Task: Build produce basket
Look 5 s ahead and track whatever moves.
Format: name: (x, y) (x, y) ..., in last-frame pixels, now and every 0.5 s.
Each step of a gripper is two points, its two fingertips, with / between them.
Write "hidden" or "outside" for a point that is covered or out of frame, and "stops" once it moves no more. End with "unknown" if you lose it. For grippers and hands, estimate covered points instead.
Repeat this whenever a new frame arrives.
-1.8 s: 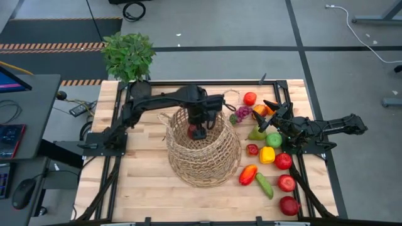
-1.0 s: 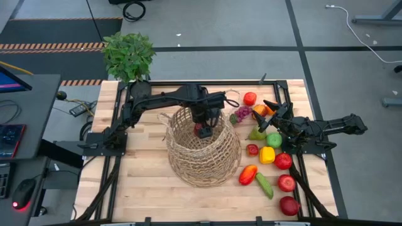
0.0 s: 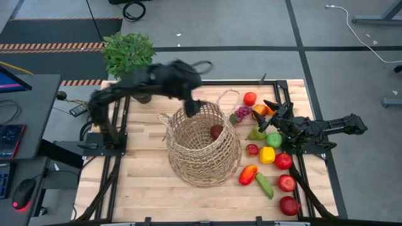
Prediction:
robot's left gripper: (201, 87)/(207, 104) (172, 61)/(178, 81) (112, 51)/(116, 73) (106, 76)/(105, 94) (126, 94)/(123, 108) (136, 102)/(135, 114) stops
robot's right gripper: (253, 110)/(263, 100) (253, 110)/(263, 100) (253, 110)/(263, 100) (253, 110)/(263, 100) (253, 110)/(263, 100) (253, 110)/(263, 100) (253, 110)/(263, 100) (269, 90)/(277, 83) (264, 149)/(251, 134) (252, 170)/(241, 159) (263, 187)/(253, 174)

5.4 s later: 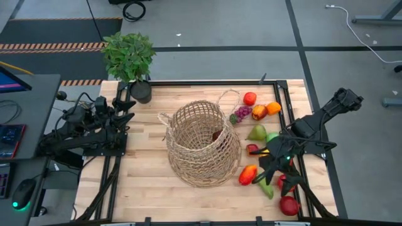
red-orange mango: (248, 175) (248, 175) (248, 175) (248, 175) (248, 175) (248, 175) (248, 175) (248, 175) (247, 175) (245, 176) (241, 154)
robot's right gripper: (281, 198)/(267, 186) (261, 191)/(250, 175) (258, 197)/(246, 179) (259, 202)/(244, 184) (261, 186)/(246, 169) (262, 181)/(248, 167) (254, 182)/(241, 169) (252, 184)/(240, 171) (250, 182)/(240, 171) (248, 184)/(239, 173) (239, 177)/(232, 162)

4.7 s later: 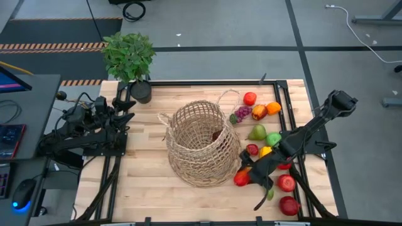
red-orange mango: (244, 176) (240, 139) (230, 109) (217, 83) (205, 62) (201, 61) (199, 57) (203, 48) (202, 49) (201, 53) (200, 54)
robot's right gripper: (245, 182)/(237, 171) (238, 159)/(232, 141) (225, 104)/(224, 93) (210, 79)/(212, 69) (195, 71)/(199, 55) (190, 74)/(196, 55) (192, 66)/(199, 47) (199, 54)/(202, 41) (196, 56)/(204, 38) (198, 47)/(198, 54) (206, 33)/(196, 51)

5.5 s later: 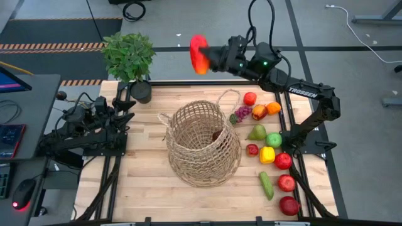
red-orange mango: (200, 55) (199, 68) (198, 82) (196, 96) (192, 112) (190, 122) (193, 127) (198, 131) (203, 136) stops
robot's right gripper: (199, 49)/(196, 53) (193, 81)/(193, 72) (194, 88)/(195, 79) (193, 94)/(194, 86) (186, 120)/(189, 112) (188, 130)/(186, 116) (194, 137)/(188, 124) (201, 144)/(195, 132) (203, 141)/(197, 126) (200, 108)/(201, 90) (223, 75)/(231, 61)

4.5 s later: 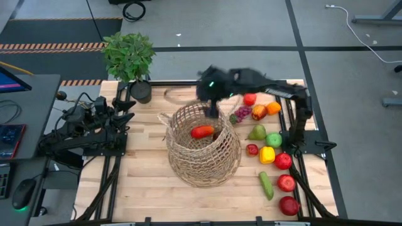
red tomato: (250, 99) (250, 99) (250, 99) (250, 99) (250, 99) (249, 97) (243, 86) (222, 69) (207, 71) (200, 88) (196, 98)
robot's right gripper: (200, 108)/(201, 90) (223, 75)/(231, 61) (235, 86)/(245, 78) (242, 96)/(251, 87) (245, 104)/(254, 95) (245, 105)/(253, 97) (239, 93)/(248, 85) (215, 72)/(220, 66) (201, 83)/(199, 69) (195, 100)/(192, 80) (197, 109)/(190, 92)

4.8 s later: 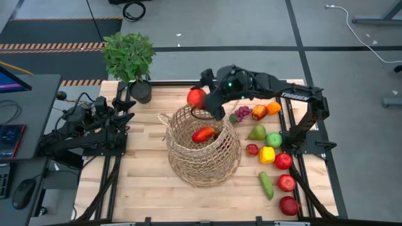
red tomato: (197, 99) (195, 97) (192, 98) (188, 104) (186, 103) (188, 108) (188, 115) (193, 127) (202, 138) (206, 140) (208, 140)
robot's right gripper: (197, 108)/(191, 90) (192, 103)/(191, 84) (185, 102)/(194, 101) (181, 106)/(188, 110) (181, 106)/(185, 108) (184, 112)/(186, 101) (186, 120)/(185, 103) (198, 138)/(192, 123) (206, 146)/(200, 131) (206, 145)/(200, 130) (200, 111)/(200, 92)

